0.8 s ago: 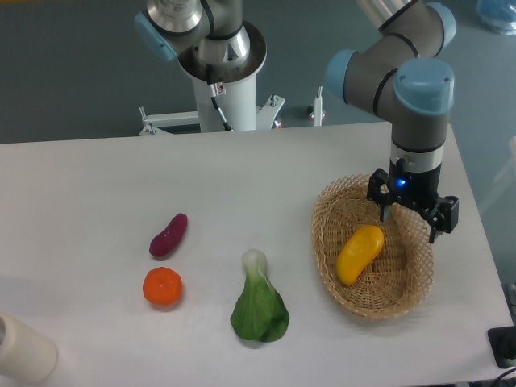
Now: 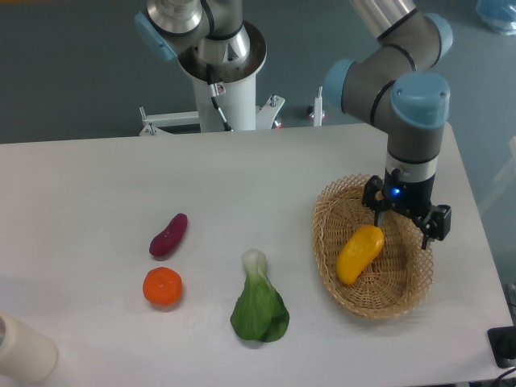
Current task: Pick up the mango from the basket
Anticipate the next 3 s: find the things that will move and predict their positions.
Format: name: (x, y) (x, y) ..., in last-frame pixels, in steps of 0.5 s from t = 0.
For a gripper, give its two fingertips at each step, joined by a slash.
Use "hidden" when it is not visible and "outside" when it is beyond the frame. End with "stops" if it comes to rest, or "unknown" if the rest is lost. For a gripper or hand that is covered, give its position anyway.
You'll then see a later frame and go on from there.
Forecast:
yellow mango: (360, 253) (360, 253) (359, 254) (358, 254) (365, 255) (372, 254) (368, 253)
gripper: (425, 242)/(381, 222) (404, 255)/(364, 233) (387, 250)/(350, 228) (383, 251)/(346, 228) (379, 250)/(358, 238) (398, 247)/(375, 237) (389, 241)/(360, 234)

